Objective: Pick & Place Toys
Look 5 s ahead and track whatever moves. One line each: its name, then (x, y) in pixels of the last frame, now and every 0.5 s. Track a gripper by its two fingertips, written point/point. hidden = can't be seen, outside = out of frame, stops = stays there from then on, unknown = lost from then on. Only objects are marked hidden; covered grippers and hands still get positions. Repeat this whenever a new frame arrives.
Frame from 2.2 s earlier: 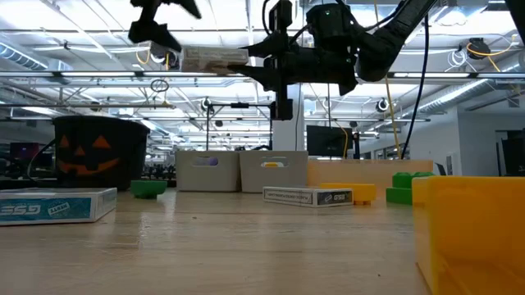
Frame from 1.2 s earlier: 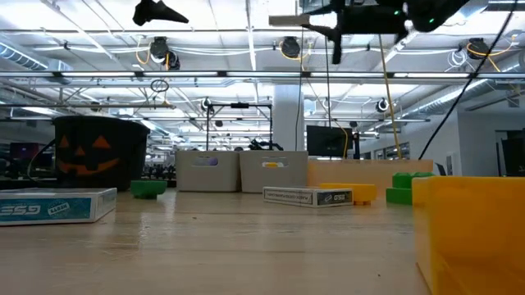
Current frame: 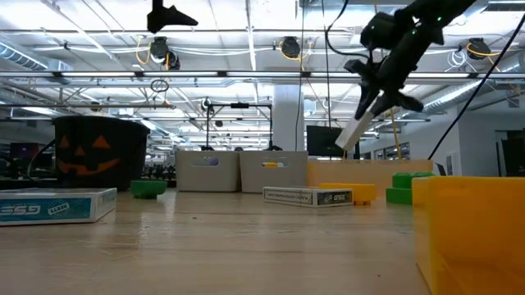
white card box: (354, 131) (345, 159) (341, 165) (337, 170) hidden hidden hidden hidden hidden hidden hidden
robot's left gripper: (199, 25)/outside (219, 39)/(228, 4) (225, 33)/outside stops
robot's right gripper: (355, 119)/(359, 122) (349, 149)/(352, 152) (338, 157)/(342, 161) (334, 161)/(337, 165) (333, 161)/(337, 165) (333, 166)/(336, 171) (333, 167)/(337, 171) (332, 167)/(341, 176) (333, 165)/(343, 175) (336, 160)/(345, 171) (336, 140)/(344, 152)

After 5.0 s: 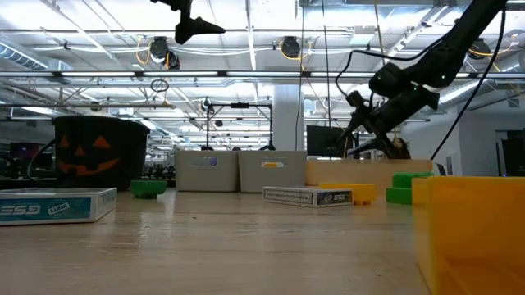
robot's left gripper: (226, 32)/outside (231, 21)/outside outside outside (216, 35)/outside (150, 82)/(143, 60) (129, 125)/(110, 109) (181, 110)/(178, 90) (183, 112)/(183, 91) stops
robot's right gripper: (336, 140)/(344, 152) (314, 63)/(315, 76) (314, 21)/(310, 36) (280, 4)/(281, 21) (286, 26)/(290, 35) (297, 66)/(304, 76) (322, 68)/(330, 82) (407, 101)/(428, 110) (397, 143)/(419, 146) (391, 146)/(411, 147) (392, 146)/(412, 148)

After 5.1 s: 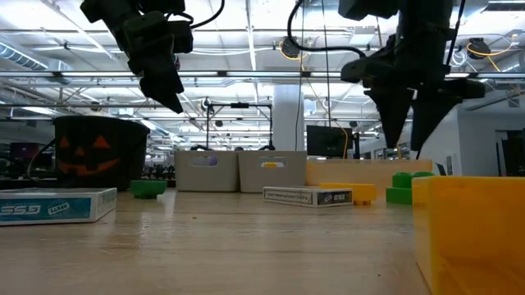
green toy block: (412, 188) (412, 188) (412, 188) (412, 188) (412, 188) (413, 188) (417, 188) (419, 188) (410, 174) (376, 127) (321, 61)
robot's left gripper: (183, 112)/(183, 92) (183, 112)/(183, 92) (183, 112)/(183, 92) (183, 112)/(183, 92) (183, 112)/(183, 92) (183, 112)/(183, 92) (183, 112)/(184, 92) (183, 112)/(184, 92) (184, 112)/(185, 92) (187, 110)/(189, 91) (204, 86)/(205, 62)
robot's right gripper: (397, 150)/(419, 151) (397, 161)/(443, 164) (380, 160)/(429, 166) (392, 194)/(447, 202) (409, 199)/(461, 201) (417, 200)/(462, 201) (426, 201)/(454, 201) (432, 201)/(448, 201) (423, 190)/(439, 191) (378, 132)/(392, 141) (318, 61)/(326, 73)

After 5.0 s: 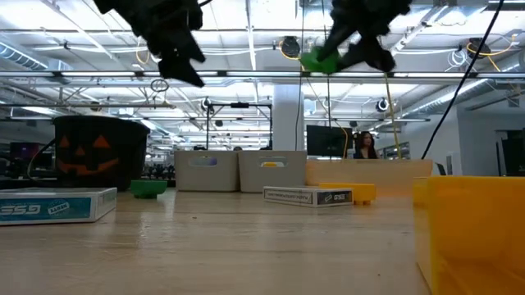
green toy block: (321, 61) (295, 38) (285, 47) (281, 43) (276, 40) (273, 38) (273, 38) (273, 38) (272, 40) (270, 43) (274, 63)
robot's left gripper: (204, 86)/(205, 62) (217, 48)/(215, 24) (250, 34)/(240, 3) (274, 46)/(265, 17) (273, 51)/(266, 27) (271, 48)/(267, 32) (271, 45)/(268, 35) (271, 44)/(268, 35) (270, 45)/(267, 36) (266, 48)/(265, 39) (272, 67)/(274, 59)
robot's right gripper: (318, 61)/(326, 73) (302, 42)/(307, 53) (294, 50)/(297, 60) (294, 50)/(297, 61) (284, 43)/(287, 54) (280, 40)/(282, 51) (280, 40)/(282, 51) (279, 38)/(282, 52) (279, 35)/(284, 57) (295, 36)/(301, 56) (314, 51)/(324, 65)

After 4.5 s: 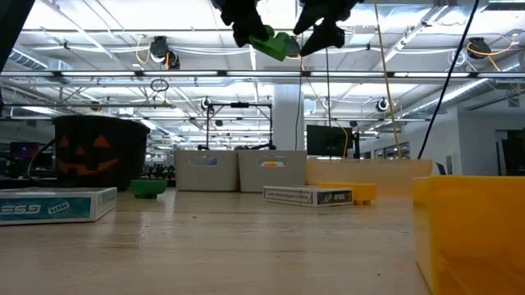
green toy block: (270, 43) (274, 63) (277, 98) (280, 121) (282, 144) (280, 155) (278, 159) (277, 161) (276, 163) hidden hidden
robot's left gripper: (266, 48)/(265, 39) (272, 67)/(274, 59) (273, 99)/(279, 95) (275, 116)/(283, 112) (279, 143)/(288, 140) (281, 153)/(291, 150) (281, 155)/(292, 152) (283, 156)/(294, 152) (277, 161)/(288, 158) (271, 149)/(284, 144) (270, 90)/(282, 79)
robot's right gripper: (295, 36)/(301, 56) (314, 51)/(324, 65) (319, 64)/(331, 84) (320, 69)/(333, 88) stops

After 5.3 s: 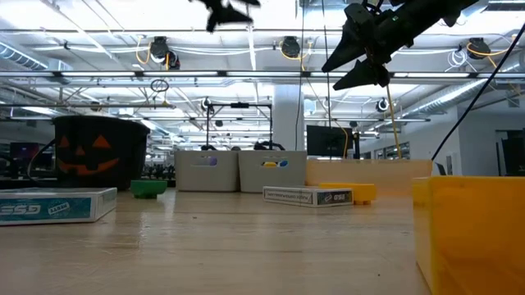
robot's left gripper: (254, 21)/(260, 6) (190, 8)/outside (155, 43)/(152, 18) (153, 45)/(148, 21) (167, 39)/(162, 16) (171, 38)/(167, 17) (170, 39)/(168, 17) (170, 39)/(168, 17) (170, 39)/(168, 17) (170, 39)/(168, 17) (175, 34)/(173, 11)
robot's right gripper: (322, 71)/(332, 88) (317, 63)/(328, 82) (307, 43)/(319, 67) (308, 4)/(322, 37) (413, 87)/(451, 96) (470, 112)/(514, 109) (497, 168)/outside (513, 197)/outside (519, 206)/outside (504, 192)/outside (385, 107)/(407, 119)

